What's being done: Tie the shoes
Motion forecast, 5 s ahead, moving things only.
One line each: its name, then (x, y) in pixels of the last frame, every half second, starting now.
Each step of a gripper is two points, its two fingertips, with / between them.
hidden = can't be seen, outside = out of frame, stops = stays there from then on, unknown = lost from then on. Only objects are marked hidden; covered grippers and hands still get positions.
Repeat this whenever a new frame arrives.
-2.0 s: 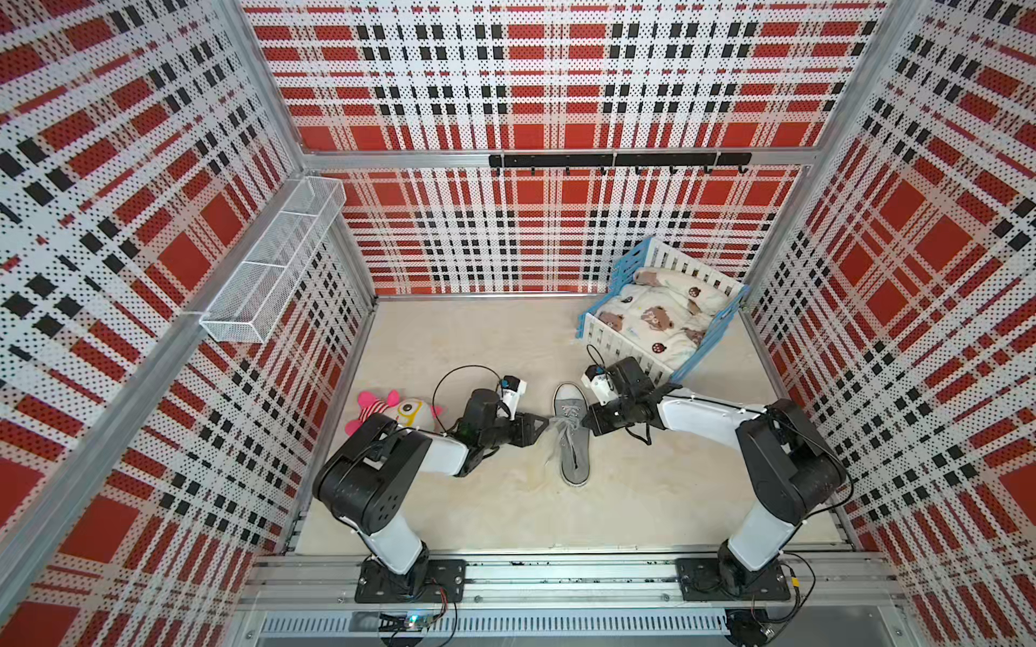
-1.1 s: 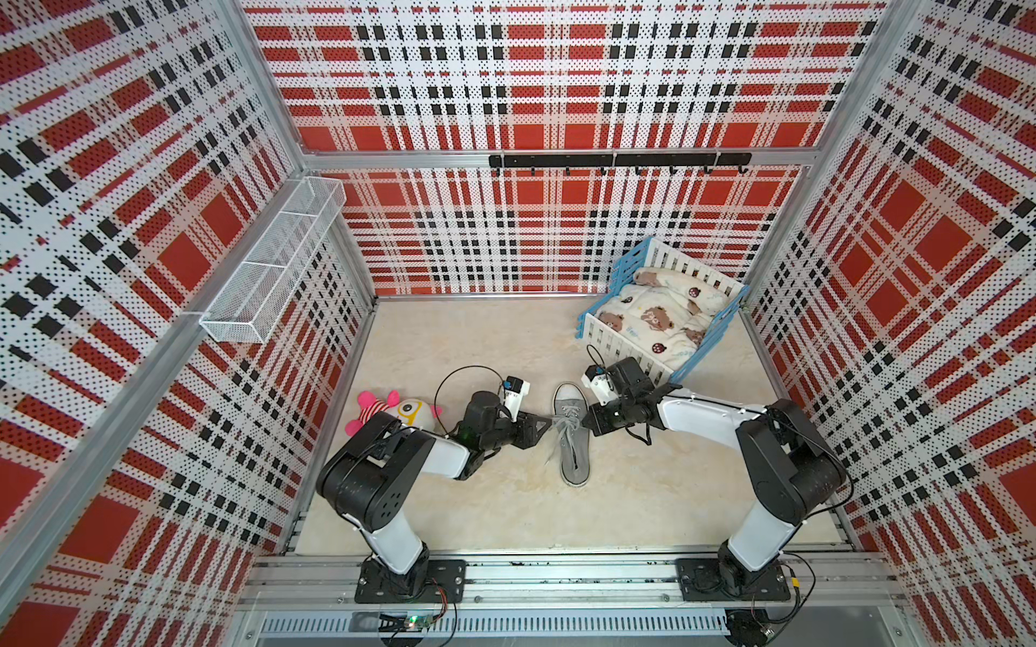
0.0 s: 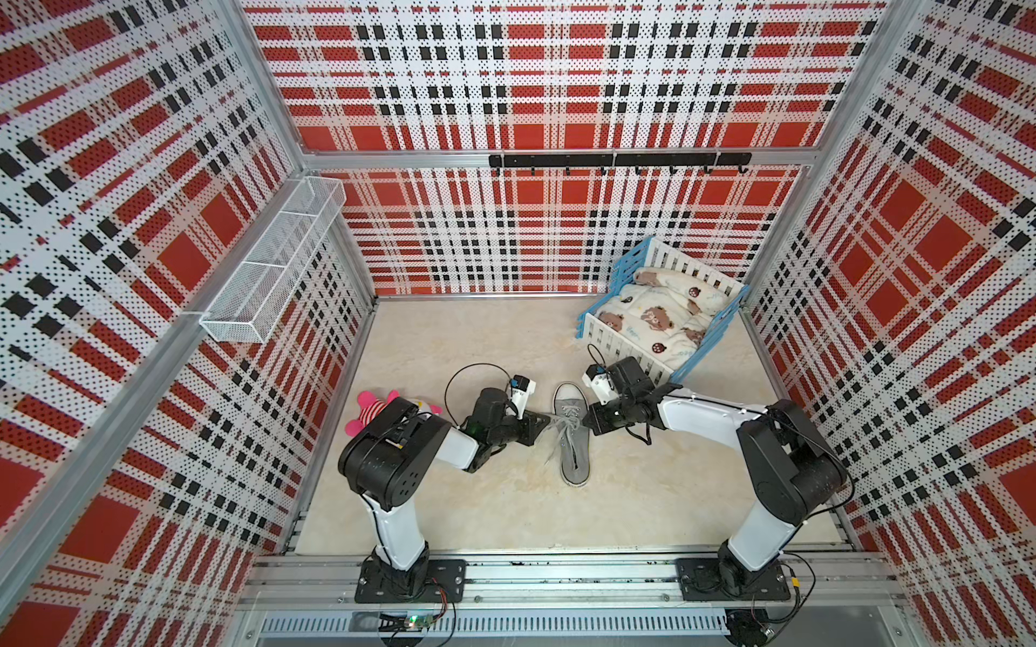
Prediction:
robot's left gripper: (547, 420)/(550, 421) (541, 419)/(541, 419) (537, 424)/(537, 424) (529, 429)/(530, 429) (528, 431)/(528, 431) (528, 432)/(531, 432) (507, 417)/(522, 417) (514, 425)/(529, 426) (548, 432)/(560, 437) (555, 425)/(563, 428) (559, 424)/(559, 424)
robot's right gripper: (584, 423)/(585, 423) (593, 416)/(595, 415) (602, 414)/(603, 413) (605, 415)/(607, 415) (608, 415)/(610, 414) (607, 416)/(609, 415) (605, 405)/(615, 402) (588, 409)/(596, 407) (573, 425)/(579, 423) stops

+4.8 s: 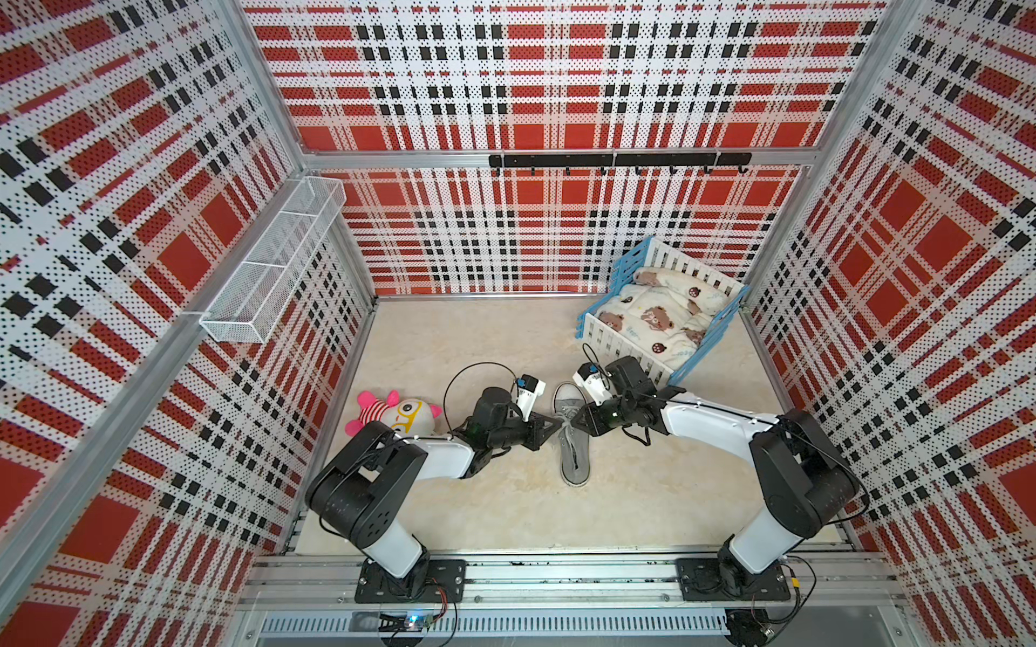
robot's left gripper: (559, 424)/(560, 424) (558, 424)/(558, 424) (554, 424)/(555, 424) (554, 424)/(555, 425) (543, 431)/(544, 431) (527, 434)/(528, 434) (529, 452)/(539, 454) (531, 441)/(542, 443) (531, 439)/(542, 442) (523, 431)/(535, 433) (527, 424)/(543, 429)

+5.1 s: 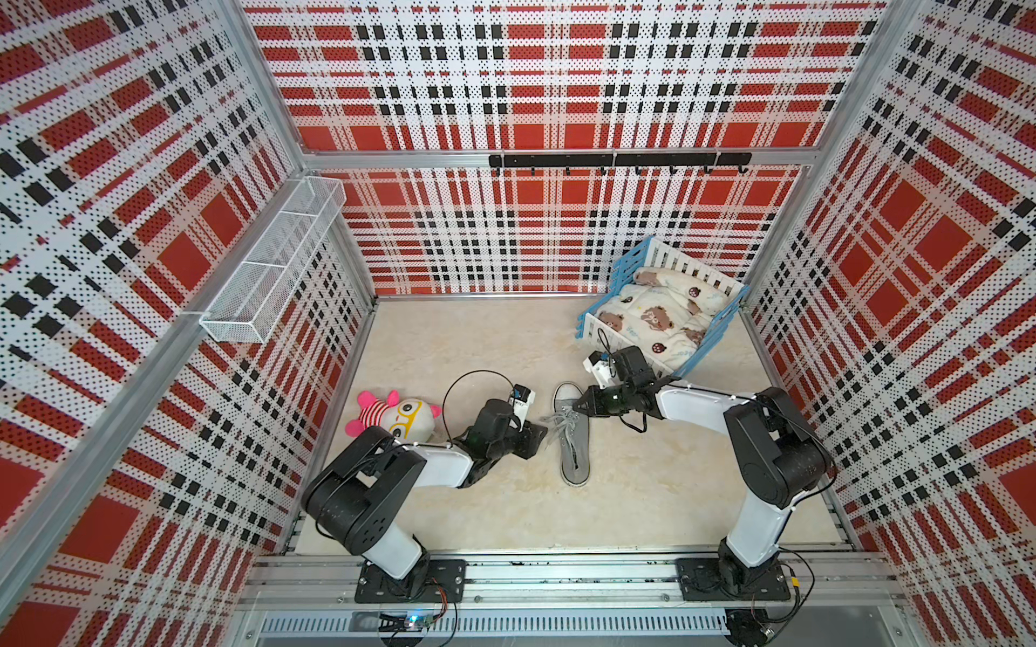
robot's left gripper: (529, 425)/(546, 431) (531, 415)/(549, 424) (541, 414)/(551, 421) (544, 421)/(545, 422) (534, 425)/(535, 425) (530, 425)/(530, 426) (529, 425)/(530, 425) (529, 424)/(529, 424) (529, 423)/(530, 423) (540, 428)/(549, 430) (502, 400)/(517, 401)
robot's right gripper: (573, 408)/(575, 408) (573, 407)/(574, 407) (573, 407)/(574, 407) (579, 410)/(581, 410) (586, 409)/(588, 409) (598, 409)/(600, 409) (603, 407)/(605, 406) (604, 408)/(606, 408) (603, 407)/(605, 407) (601, 404)/(608, 404) (617, 383)/(643, 384)

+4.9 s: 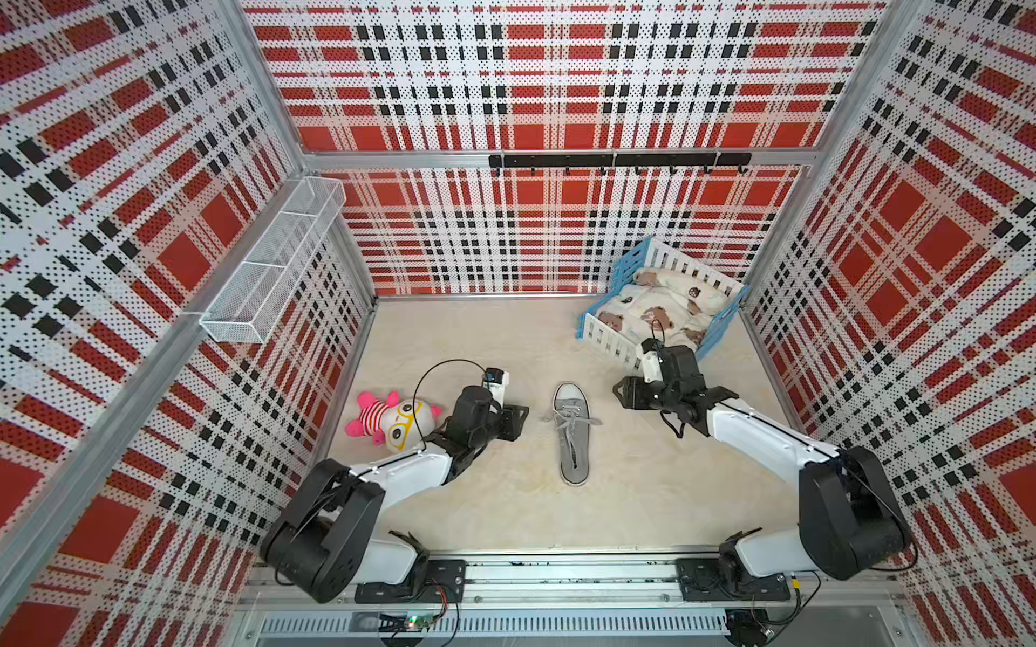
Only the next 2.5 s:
robot's left gripper: (513, 409)/(528, 411) (426, 365)/(460, 355) (385, 392)/(423, 379) (395, 381)/(432, 373) stops
robot's right gripper: (613, 390)/(633, 391) (657, 376)/(698, 383) (677, 391)/(721, 395) (688, 382)/(731, 388) (688, 373)/(730, 379) (688, 373)/(730, 379)

